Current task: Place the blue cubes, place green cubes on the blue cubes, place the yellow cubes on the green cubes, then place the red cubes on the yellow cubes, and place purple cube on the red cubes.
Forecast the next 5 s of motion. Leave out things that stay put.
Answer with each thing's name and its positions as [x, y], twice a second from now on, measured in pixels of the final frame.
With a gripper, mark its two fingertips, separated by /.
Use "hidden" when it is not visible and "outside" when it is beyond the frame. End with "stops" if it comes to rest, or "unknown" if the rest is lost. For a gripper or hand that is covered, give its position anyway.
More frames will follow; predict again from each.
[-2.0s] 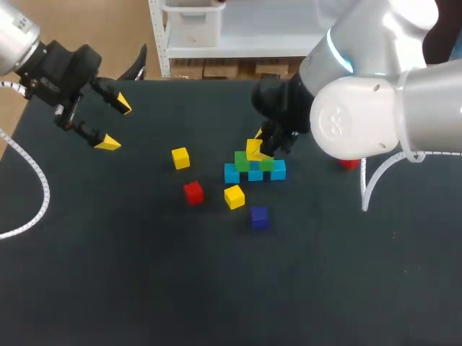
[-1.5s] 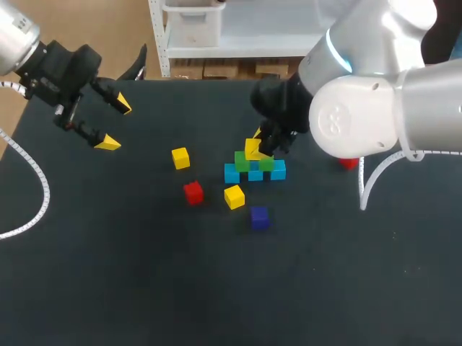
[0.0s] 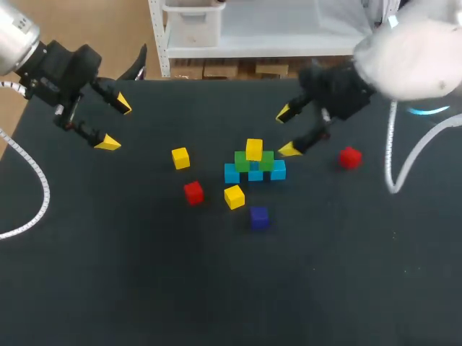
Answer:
yellow cube: [180, 158] [180, 158] [180, 158] [180, 158] [180, 158] [180, 158] [181, 158] [186, 155] [202, 148] [219, 144] [233, 142]
robot's left gripper: [127, 112]/[117, 145] [127, 112]/[117, 145] [127, 112]/[117, 145] [144, 111]/[142, 143] [165, 134]/[172, 164] [173, 143]/[183, 172] [173, 143]/[183, 167] [186, 148]/[189, 158] [204, 138]/[204, 149] [226, 128]/[224, 139] [237, 134]/[236, 144]
robot's right gripper: [281, 152]/[280, 122] [333, 151]/[331, 120] [360, 159]/[357, 127] stops

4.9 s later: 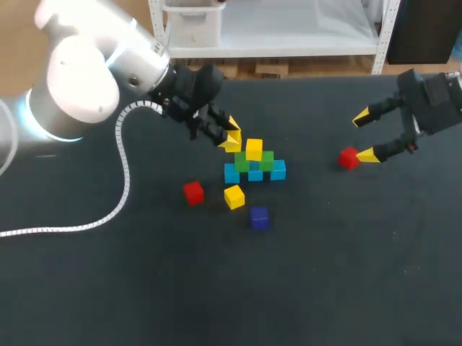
yellow cube: [232, 141] [234, 146] [235, 149] stops
robot's left gripper: [237, 133]/[235, 143] [239, 138]/[238, 149] [240, 141]/[239, 151] [242, 141]/[241, 151] [243, 141]/[242, 152] [242, 129]/[239, 159] [207, 133]/[205, 163] [183, 138]/[180, 171] [201, 153]/[212, 186] [217, 173]/[235, 205] [218, 179]/[237, 209]

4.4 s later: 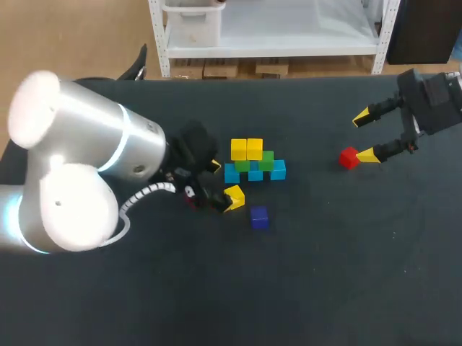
yellow cube: [235, 197] [235, 197] [235, 197] [237, 197] [258, 188] [289, 200] [311, 221] [316, 228] stops
robot's left gripper: [217, 170]/[234, 202] [217, 179]/[237, 210] [226, 186]/[237, 205] [232, 191]/[238, 202] [252, 181]/[258, 193] [286, 191]/[290, 205] [309, 214]/[312, 228] [315, 215]/[318, 234] [310, 179]/[314, 222] [222, 160]/[227, 202] [150, 109]/[141, 152]

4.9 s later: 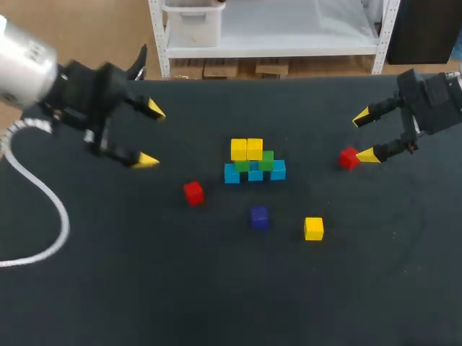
robot's left gripper: [160, 117]/[154, 160] [137, 108]/[122, 147] stops
robot's right gripper: [359, 156]/[356, 124] [359, 156]/[356, 124] [359, 156]/[356, 124] [359, 185]/[337, 149] [371, 216]/[334, 187] [362, 214]/[317, 201] [351, 206]/[305, 212] [338, 213]/[291, 209] [334, 215]/[287, 213] [331, 221]/[293, 218] [329, 227]/[298, 225]

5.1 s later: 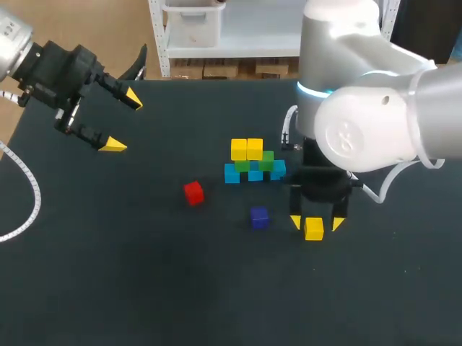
yellow cube: [313, 228] [313, 209] [313, 189] [306, 157] [299, 129] [297, 128] [296, 134] [300, 140] [298, 142] [293, 144] [287, 146]
robot's right gripper: [329, 228]/[299, 226] [323, 228]/[307, 227] [322, 196]/[307, 191] [319, 160]/[308, 151] [303, 132]/[299, 121] [299, 134]/[302, 124] [297, 140]/[303, 130] [304, 145]/[307, 134] [300, 149]/[301, 138] [294, 152]/[294, 141] [289, 151]/[289, 141]

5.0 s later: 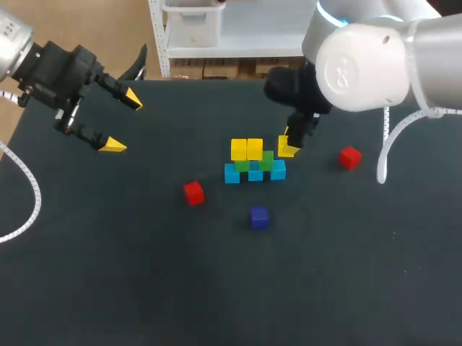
yellow cube: [287, 146] [282, 147] [277, 148] [273, 149] stops
robot's right gripper: [289, 151]/[289, 141] [281, 153]/[281, 143] [277, 154]/[277, 143] [275, 155]/[275, 145] [274, 155]/[274, 145] [272, 154]/[272, 144] [275, 162]/[274, 136] [306, 145]/[299, 116] [361, 155]/[338, 124] [373, 159]/[343, 133] [371, 163]/[340, 139]

